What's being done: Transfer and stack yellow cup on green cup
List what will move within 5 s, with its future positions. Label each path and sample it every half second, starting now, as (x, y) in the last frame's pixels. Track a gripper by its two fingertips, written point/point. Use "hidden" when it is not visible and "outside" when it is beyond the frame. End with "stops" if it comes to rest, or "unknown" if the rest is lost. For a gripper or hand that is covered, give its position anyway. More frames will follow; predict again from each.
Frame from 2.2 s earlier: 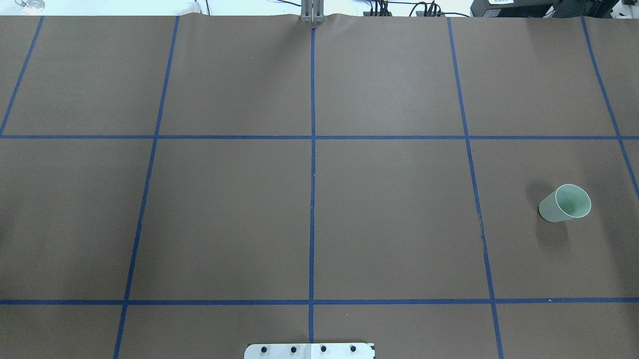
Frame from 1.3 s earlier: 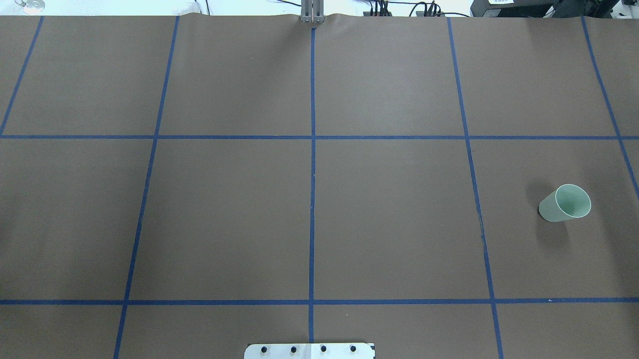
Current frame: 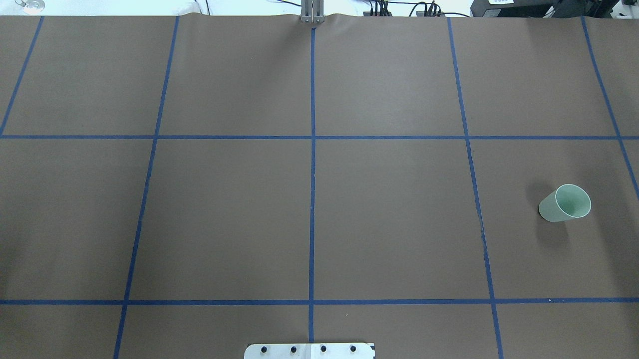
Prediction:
yellow cup: hidden hidden hidden hidden hidden hidden hidden hidden hidden (117, 108) (162, 130)
robot's left gripper: outside outside outside outside outside outside outside outside (55, 58)/(67, 88) (138, 99)/(143, 134) (177, 117)/(181, 150)
robot's right gripper: outside outside outside outside outside outside outside outside (614, 73)/outside (501, 66)/(534, 64) (389, 92)/(430, 93)

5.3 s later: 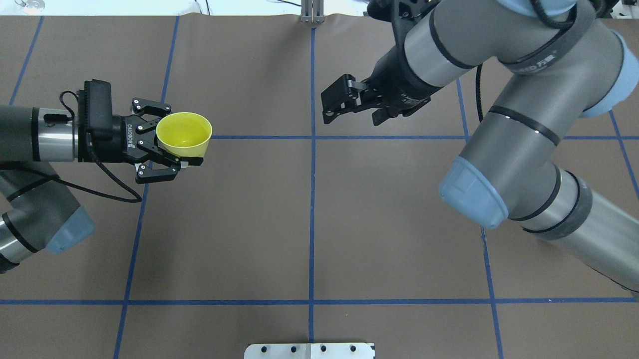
yellow cup: (185, 138) (224, 154) (240, 162) (251, 168) (256, 170) (257, 171) (258, 171) (259, 171) (262, 171) (280, 167) (332, 139)
robot's left gripper: (197, 127)/(200, 159) (231, 144)/(237, 175) (250, 153)/(259, 184) (258, 155)/(266, 187) (265, 155)/(272, 188) (267, 154)/(275, 187) (268, 154)/(275, 187) (268, 155)/(275, 189) (266, 156)/(275, 203) stops
robot's right gripper: (331, 117)/(376, 118) (276, 145)/(326, 146) (256, 151)/(306, 153) (253, 151)/(303, 153) (253, 156)/(302, 157) (255, 165)/(303, 164) (255, 171)/(299, 169) (268, 171)/(279, 170) (276, 171)/(279, 171) (294, 170)/(296, 170) (332, 147)/(334, 147)

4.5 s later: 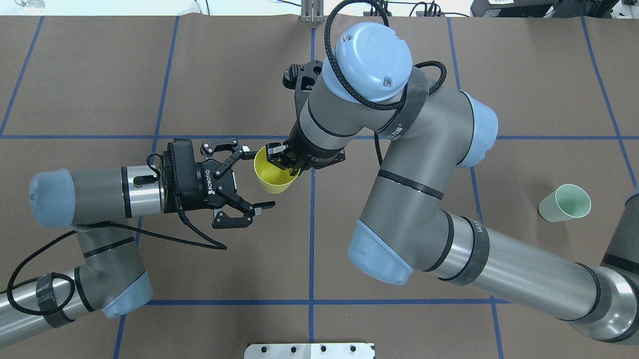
yellow cup: (277, 169) (329, 140) (382, 112) (425, 96) (462, 95) (513, 108) (569, 129) (600, 159) (602, 176) (589, 185) (591, 192)
robot's left gripper: (265, 157)/(274, 203) (264, 157)/(273, 203) (247, 136)/(263, 178) (193, 108)/(214, 144) (90, 89)/(116, 120) outside outside outside outside outside outside
robot's right gripper: (292, 171)/(294, 171) (329, 149)/(331, 149) (392, 113)/(394, 113) (439, 98)/(440, 98) (471, 100)/(473, 99) (523, 105)/(525, 104) (578, 126)/(580, 126) (610, 160)/(612, 160) (615, 176)/(617, 175) (595, 184)/(596, 184) (600, 193)/(602, 193)

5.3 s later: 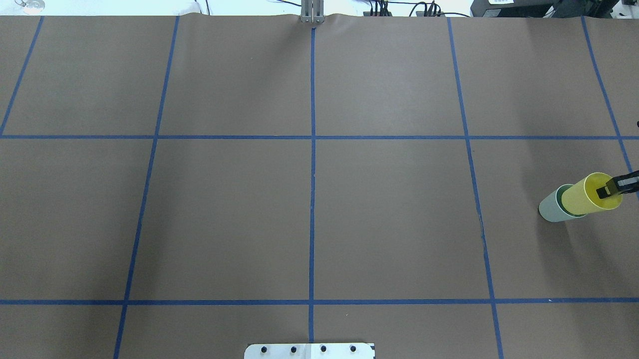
yellow cup: (592, 193) (573, 200) stops
robot's right gripper: (600, 193)/(602, 193) (590, 192)/(608, 189) (612, 178)/outside outside outside outside stops

